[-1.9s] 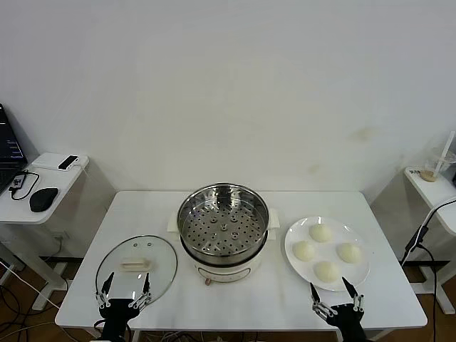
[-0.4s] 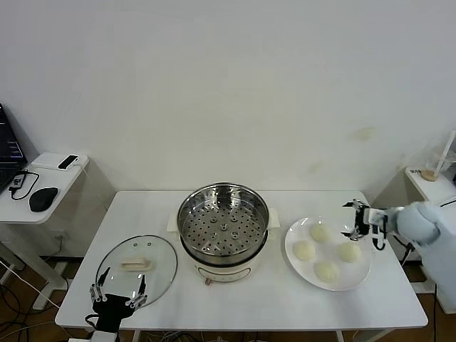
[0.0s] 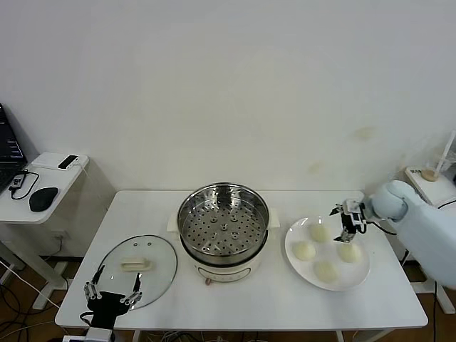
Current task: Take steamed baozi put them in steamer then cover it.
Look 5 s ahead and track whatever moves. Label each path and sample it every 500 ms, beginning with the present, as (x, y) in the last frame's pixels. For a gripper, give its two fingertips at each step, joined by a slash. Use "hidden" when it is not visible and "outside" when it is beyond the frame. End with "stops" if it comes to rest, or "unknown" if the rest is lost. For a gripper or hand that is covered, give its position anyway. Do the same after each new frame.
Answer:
white steamed baozi: (321, 233) (321, 233) (321, 233) (323, 230) (312, 198) (278, 175) (234, 190) (221, 204) stops
robot's left gripper: (103, 267)/(137, 273) (94, 266)/(129, 273) (93, 266)/(128, 272) (92, 266)/(127, 272) (95, 263)/(129, 270) (90, 263)/(125, 269) (81, 264)/(117, 270) (79, 264)/(116, 269) (79, 261)/(116, 267) (80, 258)/(117, 263) (83, 253)/(120, 258)
robot's right gripper: (331, 217)/(334, 241) (325, 221)/(329, 243) (320, 224)/(323, 242) (323, 221)/(326, 237) (314, 188)/(318, 205) (267, 166)/(274, 184) (226, 186)/(238, 201) (213, 200)/(229, 211) (212, 200)/(229, 209) (211, 193)/(233, 206) (238, 168)/(255, 190)

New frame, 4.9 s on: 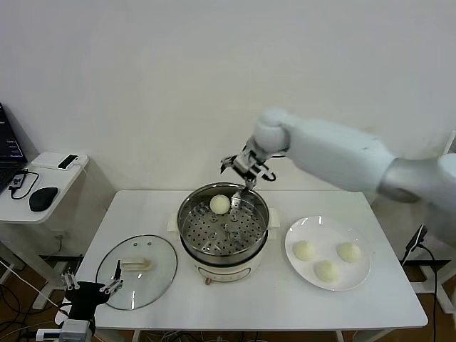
white steamed baozi: (304, 251) (304, 251) (304, 251) (304, 251) (304, 251) (303, 249) (300, 230) (296, 200) (251, 189) (215, 207) (203, 218)
robot's left gripper: (82, 255)/(119, 260) (89, 248)/(125, 255) (89, 250)/(125, 256) (85, 252)/(121, 258) (83, 251)/(120, 257) (84, 251)/(120, 257) (84, 250)/(120, 257) (86, 247)/(122, 254) (83, 248)/(119, 254) (81, 245)/(118, 250) (80, 245)/(117, 250)
robot's right gripper: (228, 170)/(246, 191) (289, 187)/(301, 213) (314, 223)/(323, 249) (311, 237)/(318, 262) (301, 239)/(307, 263) (302, 241)/(306, 259) (303, 235)/(307, 251) (299, 192)/(302, 209) (248, 179)/(251, 197) (213, 202)/(214, 220) (201, 216)/(202, 233)

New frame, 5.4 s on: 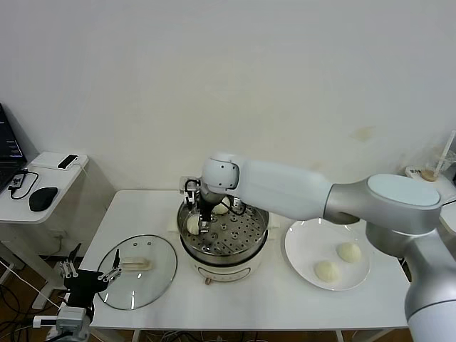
white steamed baozi: (326, 271) (326, 271) (326, 271) (326, 271) (326, 271) (327, 271) (330, 267) (330, 243) (296, 200) (250, 206) (227, 227)
robot's left gripper: (80, 245)/(117, 250) (82, 243)/(119, 249) (87, 243)/(123, 249) (89, 246)/(124, 252) (86, 249)/(122, 255) (85, 249)/(120, 255) (86, 248)/(122, 254) (88, 246)/(124, 252) (86, 246)/(122, 252) (76, 248)/(113, 253) (68, 248)/(106, 252)
robot's right gripper: (200, 209)/(201, 233) (233, 188)/(239, 213) (300, 202)/(310, 227) (331, 238)/(341, 265) (333, 254)/(341, 281) (324, 259)/(331, 284) (327, 262)/(332, 279) (329, 233)/(333, 251) (296, 187)/(301, 205) (238, 195)/(247, 212) (219, 224)/(233, 238)

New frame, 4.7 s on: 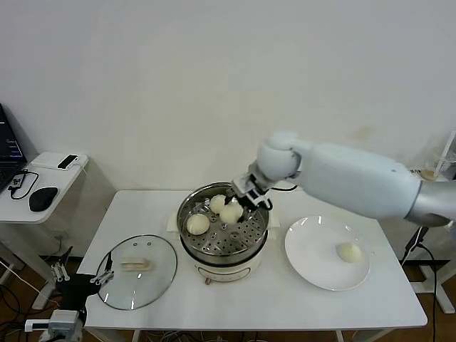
white steamed baozi: (231, 213) (224, 236) (220, 243) stops
white steamed baozi: (349, 252) (349, 252) (349, 252) (349, 252) (349, 252) (349, 252) (349, 252) (349, 252) (350, 252) (348, 230) (311, 195)
robot's left gripper: (72, 248)/(109, 252) (67, 248)/(105, 252) (66, 247)/(105, 251) (66, 244)/(105, 249) (76, 242)/(113, 248) (83, 242)/(118, 248) (84, 245)/(120, 251) (84, 244)/(119, 251) (84, 244)/(119, 251) (83, 241)/(119, 248) (84, 240)/(120, 246)
robot's right gripper: (226, 208)/(238, 224) (216, 231)/(232, 243) (212, 237)/(232, 249) (221, 210)/(244, 228) (272, 187)/(285, 212) (328, 210)/(337, 236) (349, 232)/(356, 257) (350, 239)/(355, 263) (348, 243)/(351, 261) (349, 226)/(353, 244) (314, 183)/(317, 202)

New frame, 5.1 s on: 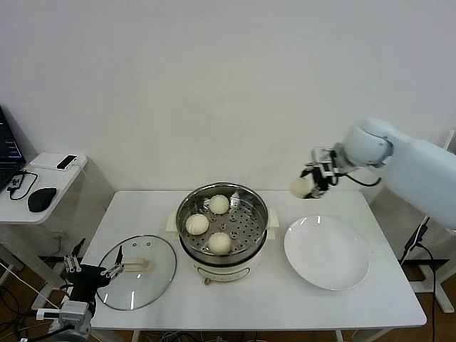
white steamed baozi: (302, 187) (258, 203) (241, 213) (241, 218) stops
robot's left gripper: (85, 240)/(120, 246) (82, 242)/(118, 248) (80, 240)/(116, 246) (80, 240)/(116, 245) (81, 238)/(117, 243) (89, 239)/(124, 244) (92, 238)/(122, 250) (118, 252)/(127, 270) (125, 254)/(127, 272) (128, 244)/(130, 262) (128, 236)/(131, 252)
robot's right gripper: (301, 179)/(304, 199) (252, 193)/(254, 213) (245, 209)/(245, 228) (246, 205)/(246, 229) (245, 184)/(240, 211) (260, 156)/(240, 178) (335, 200)/(307, 207) (373, 250)/(343, 251) (378, 267)/(347, 266) (375, 275)/(345, 274) (373, 278)/(343, 276)

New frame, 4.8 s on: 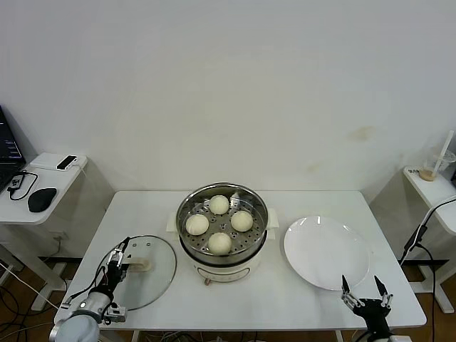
glass lid with cream handle: (136, 272) (132, 270) (125, 267) (105, 255) (102, 229) (153, 212) (192, 206) (208, 210) (219, 214) (222, 218) (223, 219)
robot's left gripper: (128, 238)/(130, 255) (128, 240)/(130, 251) (125, 242)/(126, 244) (100, 230)/(101, 232) (91, 202)/(92, 204) (142, 184)/(143, 186) (183, 177)/(184, 179) (201, 178)/(201, 180) (213, 185)/(213, 187) (217, 188)/(217, 190) (218, 190)/(218, 192)
robot's right gripper: (374, 277)/(344, 275) (369, 278)/(339, 276) (362, 276)/(332, 275) (357, 273)/(327, 274) (350, 275)/(320, 278) (341, 276)/(312, 281) (334, 279)/(306, 285) (328, 281)/(300, 288) (326, 283)/(299, 290) stops

